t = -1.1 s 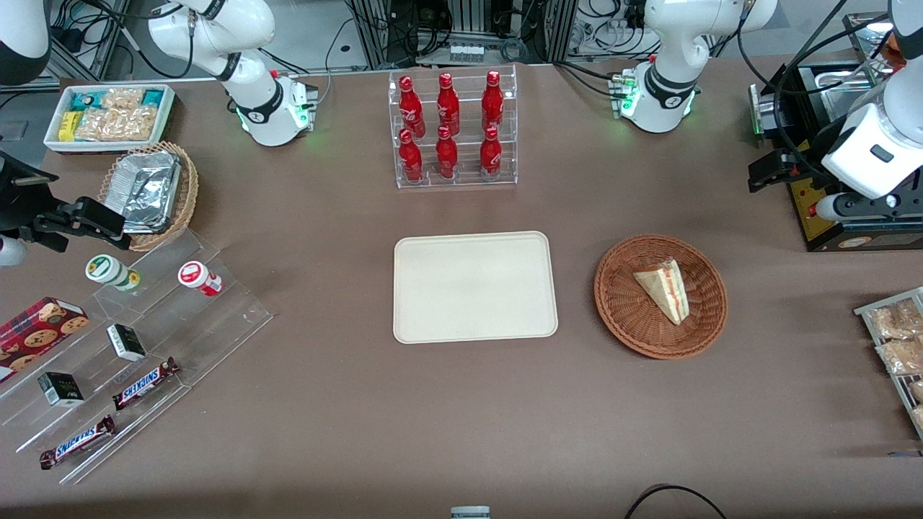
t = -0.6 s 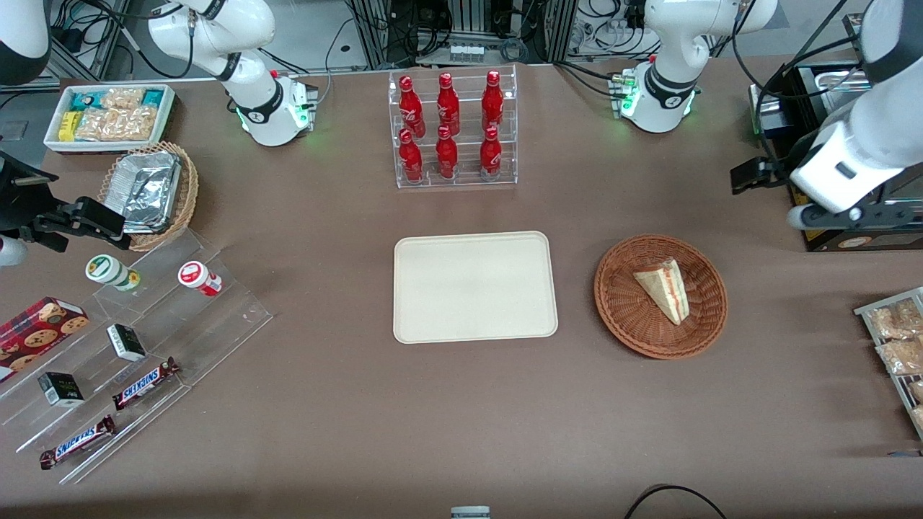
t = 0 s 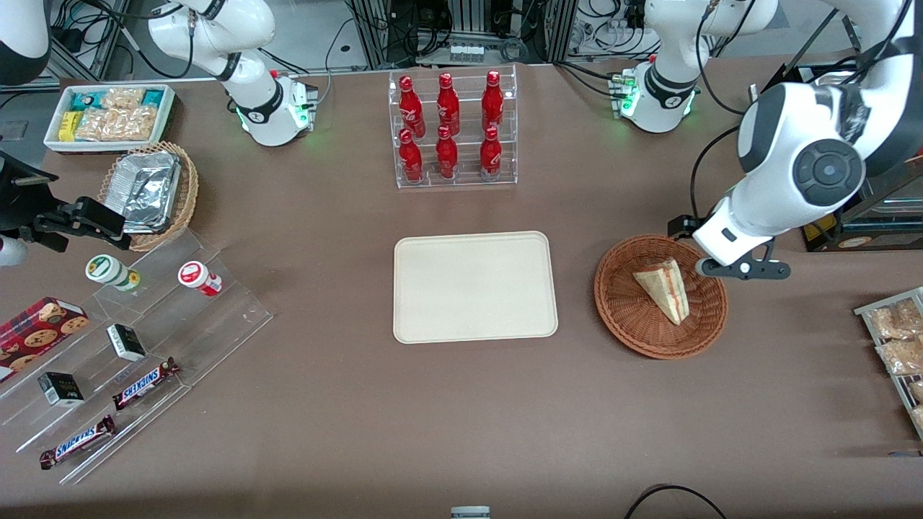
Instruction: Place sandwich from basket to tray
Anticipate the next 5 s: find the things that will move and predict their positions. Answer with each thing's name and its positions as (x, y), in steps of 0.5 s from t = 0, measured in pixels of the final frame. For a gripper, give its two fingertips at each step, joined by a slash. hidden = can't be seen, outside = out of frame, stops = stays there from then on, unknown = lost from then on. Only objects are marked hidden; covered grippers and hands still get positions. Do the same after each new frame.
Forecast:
triangular sandwich: (665, 288) (665, 288) (665, 288) (665, 288) (665, 288) (669, 284) (658, 277) (597, 277) (528, 284) (492, 289) (475, 291)
gripper: (679, 237)/(728, 238) (663, 262)/(707, 259) (658, 278)/(694, 262) (655, 284)/(684, 261) (650, 286)/(678, 263) (657, 281)/(670, 269) (668, 256)/(675, 252) (590, 246)/(596, 244) (516, 260)/(522, 258) (469, 265)/(474, 264) (467, 277)/(478, 273)

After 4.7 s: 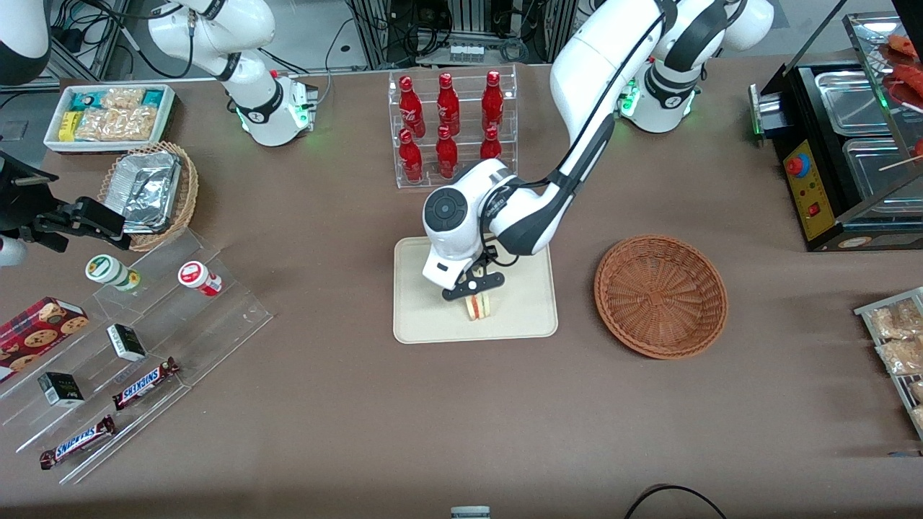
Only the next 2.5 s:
gripper: (469, 273)/(474, 271) (458, 279)/(482, 272) (458, 265)/(499, 253) (513, 262)/(557, 249) (583, 254)/(632, 247) (661, 215)/(714, 214)

